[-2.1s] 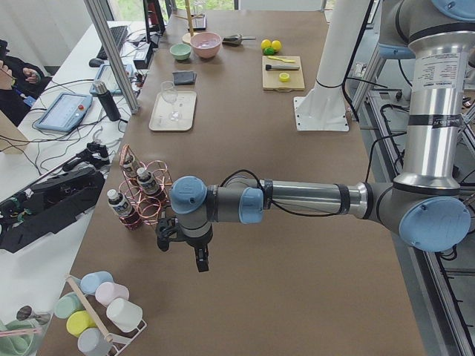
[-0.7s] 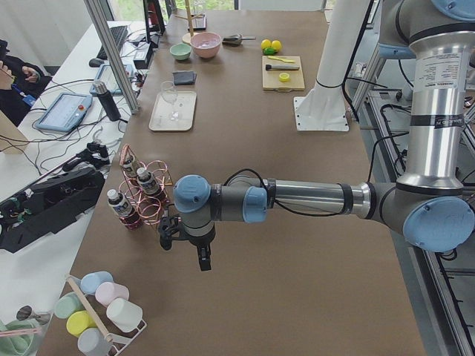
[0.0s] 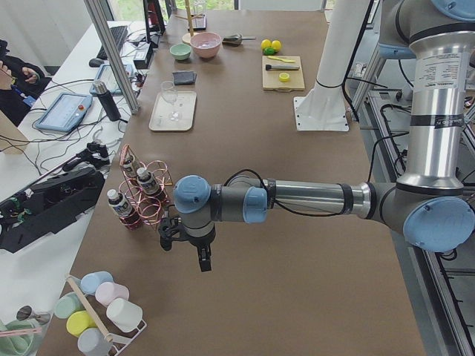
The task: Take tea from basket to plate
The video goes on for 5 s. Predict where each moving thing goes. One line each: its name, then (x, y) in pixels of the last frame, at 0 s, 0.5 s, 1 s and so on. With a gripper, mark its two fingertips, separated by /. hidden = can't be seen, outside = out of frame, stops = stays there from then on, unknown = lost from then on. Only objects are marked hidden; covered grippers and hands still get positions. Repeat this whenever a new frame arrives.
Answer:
robot's left gripper: (207, 266)/(205, 239) (207, 267)/(205, 240) (207, 267)/(205, 240) (207, 267)/(205, 240) (207, 266)/(205, 239) (206, 266)/(205, 239) (206, 267)/(204, 240) (194, 262)/(198, 236) (176, 240)/(191, 218) (146, 209)/(170, 196) (128, 188)/(155, 180)

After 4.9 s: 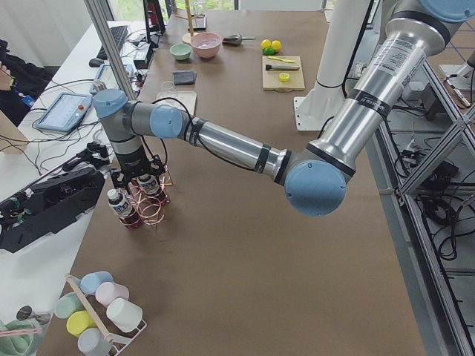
copper wire basket: (146, 192) (146, 192) (146, 192) (146, 192) (147, 186) (148, 179) (153, 170) (185, 144) (204, 134) (220, 128) (230, 116)
tea bottle with white cap: hidden hidden hidden (133, 170) (132, 166) (132, 162) (136, 155) (168, 129) (188, 119) (206, 113) (215, 99)
tea bottle with white cap: (124, 209) (124, 209) (124, 209) (124, 209) (126, 203) (128, 198) (135, 190) (168, 164) (189, 152) (208, 143) (221, 129)
tea bottle with white cap: (151, 186) (151, 186) (151, 186) (151, 186) (152, 179) (154, 173) (159, 163) (190, 138) (210, 129) (226, 123) (237, 109)
robot's left gripper: (131, 193)/(158, 184) (115, 167)/(143, 162) (109, 163)/(137, 158) (112, 160)/(138, 156) (117, 160)/(134, 156) (121, 157)/(128, 155) (127, 130)/(134, 129) (155, 103)/(161, 102) (185, 92)/(191, 91) (207, 90)/(213, 89) (224, 81)/(229, 79)

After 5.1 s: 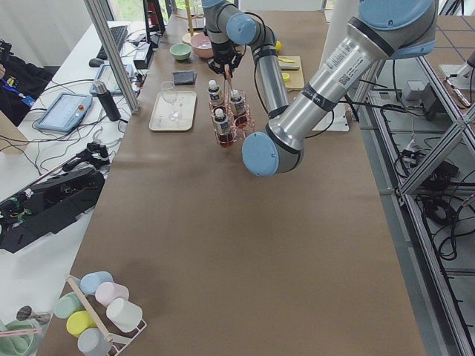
copper wire basket: (231, 115) (236, 110) stops
tea bottle with white cap: (216, 98) (222, 93) (227, 89) (224, 90) (226, 90) (228, 90) (228, 90) (228, 90) (228, 90) (226, 86) (222, 81)
tea bottle with white cap: (222, 128) (227, 122) (231, 117) stops
tea bottle with white cap: (238, 108) (243, 103) stops
robot's left gripper: (225, 80)/(230, 78) (233, 72)/(238, 70) (236, 70)/(241, 68) (232, 71)/(237, 70) stops
robot's right gripper: outside (266, 3)/outside (251, 17)/(252, 12) (243, 33)/(244, 28) (239, 44)/(243, 39) (238, 55)/(244, 50) (232, 65)/(241, 59) (222, 76)/(232, 69) (221, 82)/(230, 75) (224, 81)/(229, 78) (221, 70)/(225, 68)

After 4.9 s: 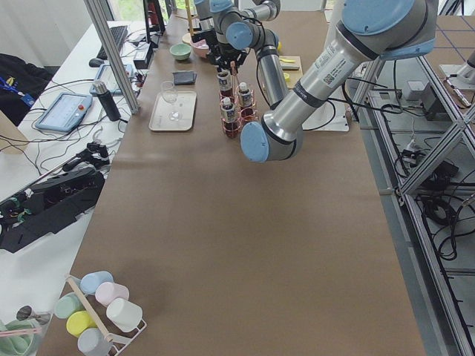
copper wire basket: (238, 108) (238, 108) (237, 108) (234, 112) (231, 116) (226, 131) (218, 156) (200, 169) (180, 180) (168, 188) (165, 193)
tea bottle with white cap: (225, 84) (207, 65) (191, 51) (185, 63) (180, 76) (176, 84) stops
tea bottle with white cap: (229, 117) (229, 118) (228, 119) (225, 126) (221, 132) (215, 148) (204, 175) (184, 188) (162, 200) (150, 208) (147, 212)
tea bottle with white cap: (246, 100) (246, 101) (245, 101) (242, 105) (238, 109) (233, 124) (226, 150) (207, 163) (186, 174) (175, 182) (172, 186)
robot's left gripper: (232, 75)/(236, 74) (232, 75)/(236, 73) (232, 73)/(237, 72) (225, 73)/(230, 72) (221, 76)/(227, 74) (212, 94)/(218, 92) (202, 120)/(208, 119) (180, 132)/(187, 131) (155, 145)/(162, 145) (141, 156)/(148, 156) (132, 167)/(139, 167)
robot's right gripper: (222, 73)/(226, 71) (211, 45)/(216, 44) (189, 30)/(192, 29) (179, 47)/(182, 46) (178, 65)/(180, 62) (176, 71)/(177, 69) (176, 73)/(177, 70) (173, 64)/(175, 58) (181, 44)/(181, 38) (203, 30)/(204, 24) (229, 17)/(231, 12)

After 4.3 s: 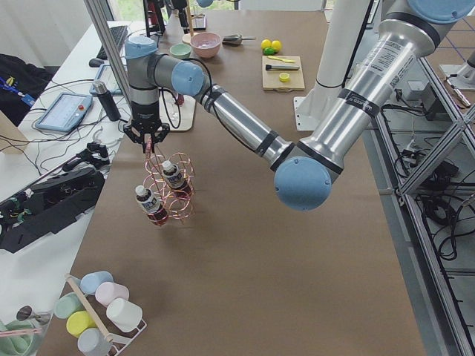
copper wire basket: (169, 186) (167, 190) (164, 195) (162, 199) stops
tea bottle with white cap: (151, 205) (148, 210) (145, 214) (142, 218) stops
tea bottle with white cap: (176, 179) (173, 184) (171, 189) (168, 193) (168, 193) (168, 193) (168, 193) (168, 193) hidden hidden (168, 193)
robot's left gripper: (146, 152)/(153, 152) (136, 163)/(143, 162) (130, 169)/(137, 169) (123, 165)/(145, 165) (137, 171)/(164, 168) (131, 157)/(158, 153) (122, 142)/(150, 137) (141, 171)/(157, 152) (163, 211)/(170, 187) (189, 254)/(189, 227) (197, 273)/(195, 246)
robot's right gripper: (189, 36)/(189, 30) (220, 24)/(221, 18) (235, 9)/(237, 3) (242, 2)/outside outside outside outside outside (247, 3)/outside (244, 5)/outside (244, 4)/outside

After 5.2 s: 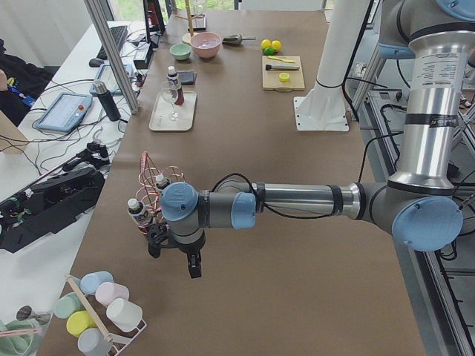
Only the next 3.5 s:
robot's left gripper: (198, 272)/(196, 244) (207, 272)/(204, 244) stops

